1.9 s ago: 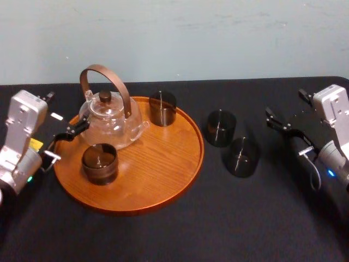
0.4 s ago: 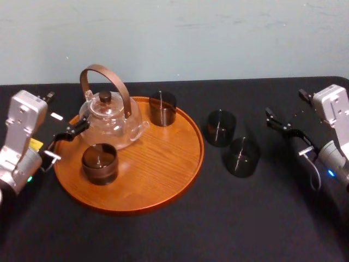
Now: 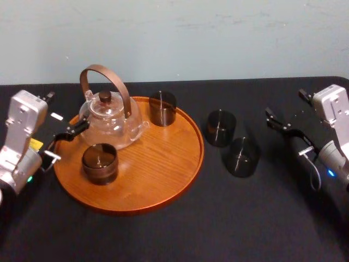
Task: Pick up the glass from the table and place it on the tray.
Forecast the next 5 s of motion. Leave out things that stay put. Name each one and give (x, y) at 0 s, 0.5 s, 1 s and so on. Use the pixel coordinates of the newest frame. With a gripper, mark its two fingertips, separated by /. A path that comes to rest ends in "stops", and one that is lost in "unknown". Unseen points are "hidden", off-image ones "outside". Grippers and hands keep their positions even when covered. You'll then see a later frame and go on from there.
robot's right gripper: (269, 106)/(300, 90) (266, 107)/(297, 90) (254, 123)/(284, 103) (245, 141)/(275, 120) (245, 149)/(273, 130) (241, 157)/(268, 138) (239, 161)/(266, 143) (237, 162)/(263, 145) (233, 159)/(259, 142) (230, 157)/(255, 140) (231, 156)/(254, 141)

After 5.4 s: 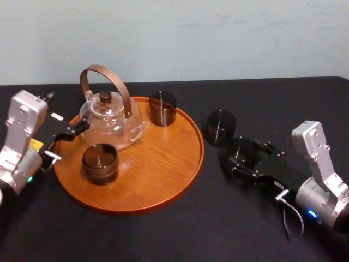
smoky glass cup: (242, 157) (228, 145) (194, 143) (169, 151) (156, 158) (152, 161) (151, 163) stops
robot's right gripper: (231, 156)/(254, 141) (224, 146)/(247, 128) (181, 145)/(202, 124) (156, 153)/(176, 131) (145, 160)/(165, 138) (142, 163)/(161, 141) (142, 165)/(161, 143) (141, 166)/(163, 142) (148, 157)/(170, 133) (162, 150)/(186, 124) (177, 159)/(201, 132)

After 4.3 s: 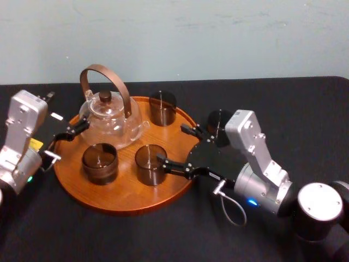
robot's right gripper: (157, 150)/(180, 125) (171, 153)/(195, 127) (191, 163)/(216, 137) (221, 161)/(247, 139) (238, 151)/(266, 133) (238, 139)/(265, 124) (232, 134)/(257, 120) (222, 131)/(246, 116) (216, 129)/(241, 114) (213, 126)/(237, 111) (209, 124)/(232, 109)

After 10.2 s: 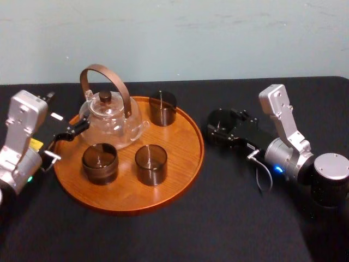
smoky glass cup: (221, 127) (215, 124) (210, 122) (204, 119) (190, 122) (176, 124) (177, 128) (178, 128) stops
robot's right gripper: (210, 123)/(231, 110) (210, 123)/(231, 110) (207, 118)/(228, 103) (192, 117)/(213, 101) (174, 117)/(194, 100) (164, 121)/(184, 104) (165, 125)/(185, 109) (166, 125)/(186, 109) (167, 126)/(190, 108) (183, 116)/(207, 97) (225, 112)/(252, 96)

